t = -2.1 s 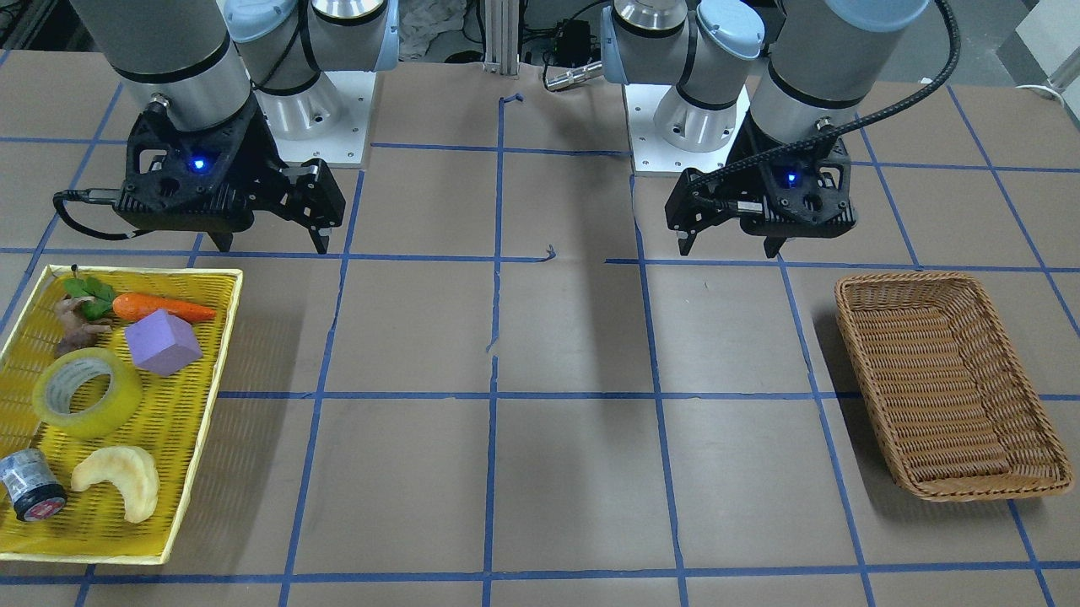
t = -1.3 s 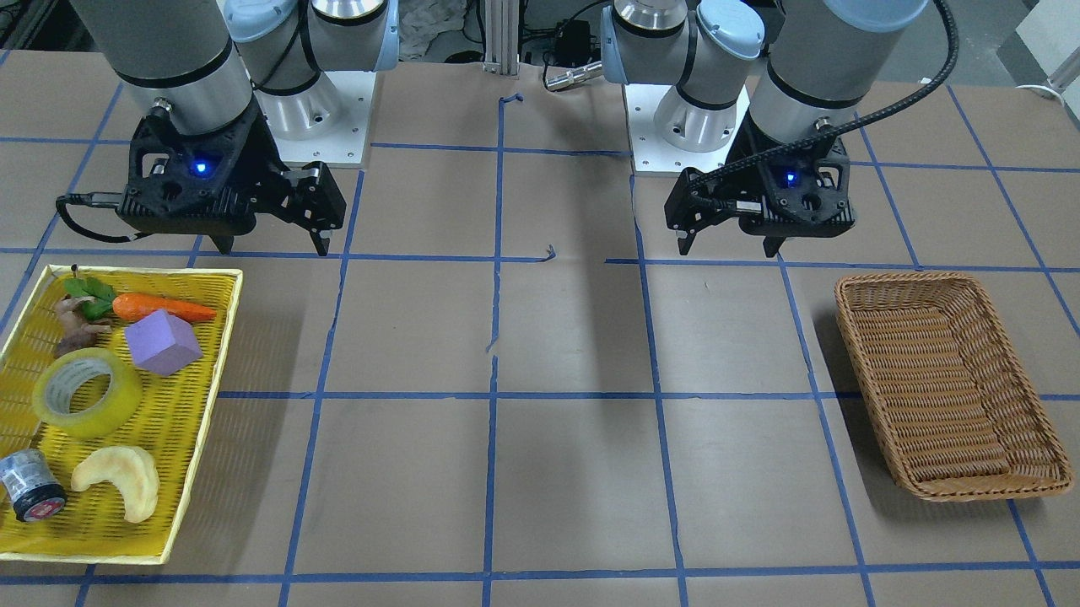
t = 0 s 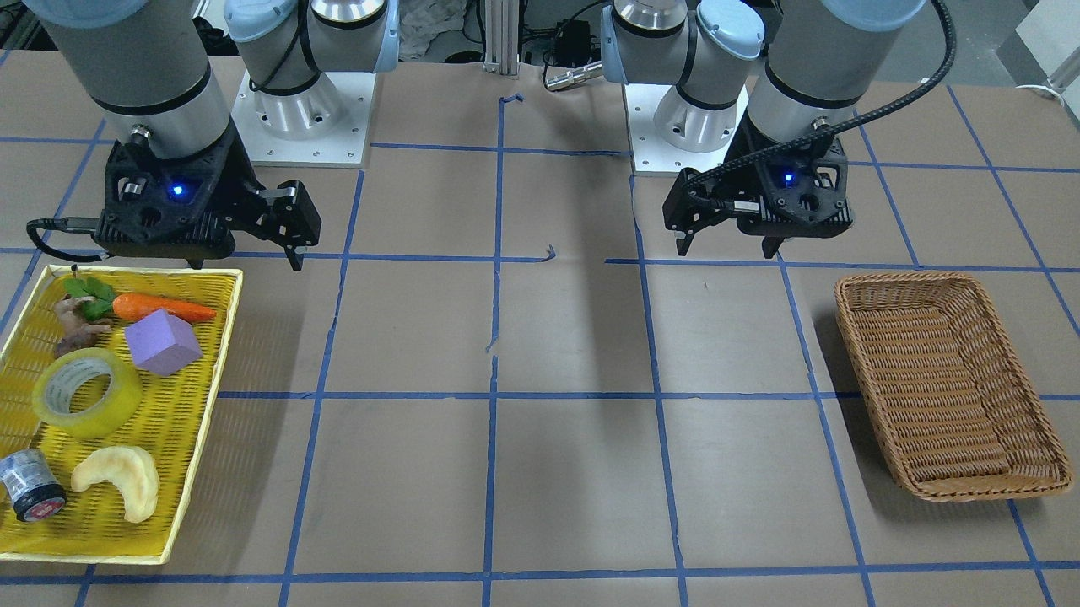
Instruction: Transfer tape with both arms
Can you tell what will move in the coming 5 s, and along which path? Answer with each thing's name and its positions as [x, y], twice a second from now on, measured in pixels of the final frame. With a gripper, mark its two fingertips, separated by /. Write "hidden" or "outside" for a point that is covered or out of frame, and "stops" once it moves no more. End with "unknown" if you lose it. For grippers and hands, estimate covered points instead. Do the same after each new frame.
yellow tape roll: [86, 391] [86, 391] [86, 391] [86, 391] [84, 396] [79, 411] [73, 425] [224, 443] [417, 448] [503, 435] [499, 437]
robot's left gripper: [762, 251]/[684, 249] [761, 253]/[683, 250] [760, 252]/[682, 250] [757, 253]/[679, 251] [757, 253]/[679, 251] [756, 254]/[678, 251] [759, 260]/[681, 257] [765, 260]/[686, 258] [779, 263]/[701, 262] stops
robot's right gripper: [295, 260]/[204, 259] [200, 298]/[107, 309] [76, 350]/outside [61, 378]/outside [76, 391]/[34, 415] [45, 405]/[29, 413] outside [182, 454]/[162, 460] [420, 450]/[404, 452] [475, 434]/[459, 437] [489, 429]/[437, 438]

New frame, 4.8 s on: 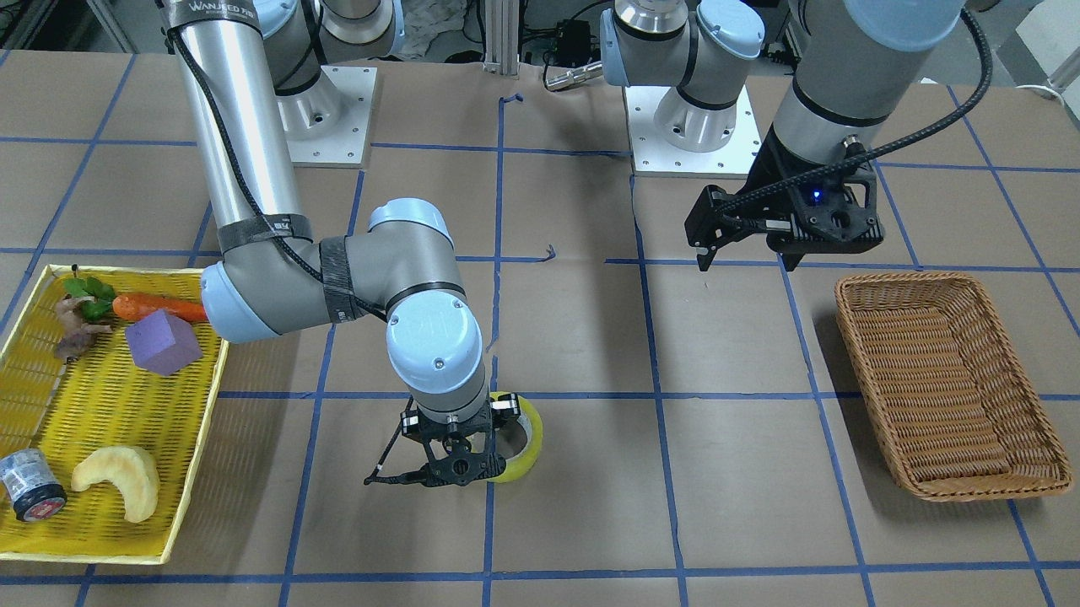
yellow tape roll: [499, 437] [499, 437] [499, 437] [499, 437] [499, 437] [496, 439] [492, 441] [621, 423] [775, 401] [930, 380] [963, 384]
robot's left gripper: [783, 265]/[705, 265] [782, 277]/[705, 278] [725, 363]/[652, 361] [635, 416]/[566, 411] [577, 437]/[514, 428] [561, 448]/[504, 439] [541, 447]/[515, 444] [545, 441]/[529, 440] [741, 425]/[724, 425] [985, 386]/[969, 385] [1001, 386]/[988, 385]
robot's right gripper: [482, 429]/[455, 434] [457, 423]/[383, 433] [298, 337]/[205, 339] [255, 274]/[158, 272] stops

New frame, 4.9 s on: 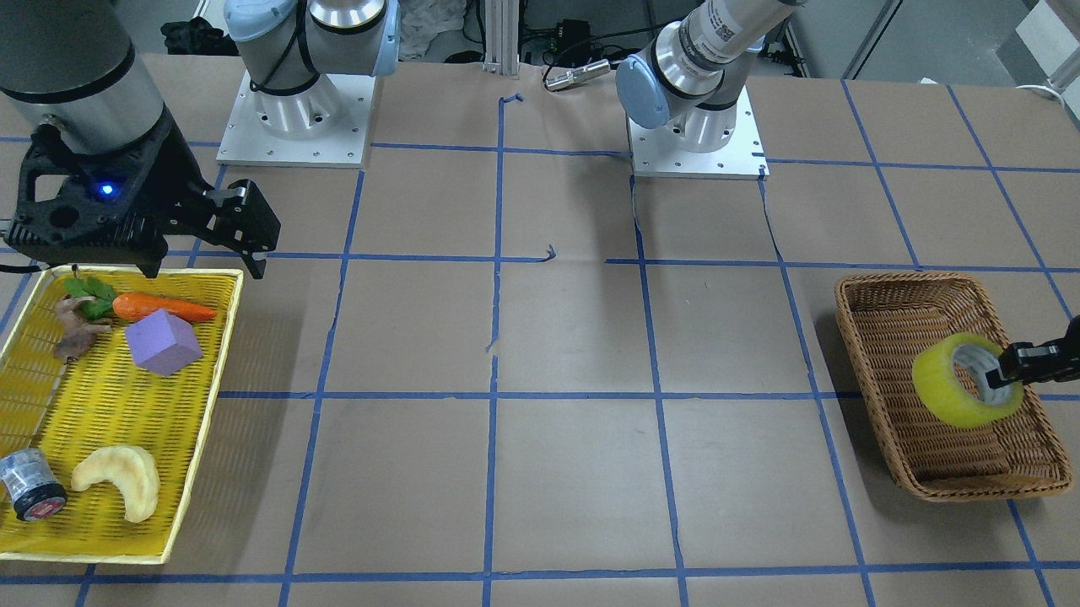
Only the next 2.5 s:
yellow tape roll: [967, 381] [949, 396] stops
robot's left gripper: [1007, 381]/[993, 380] [1002, 385]/[986, 385] [1047, 343]/[991, 352] [1009, 284]/[939, 298] [859, 285]/[778, 291] [803, 283]/[722, 286]

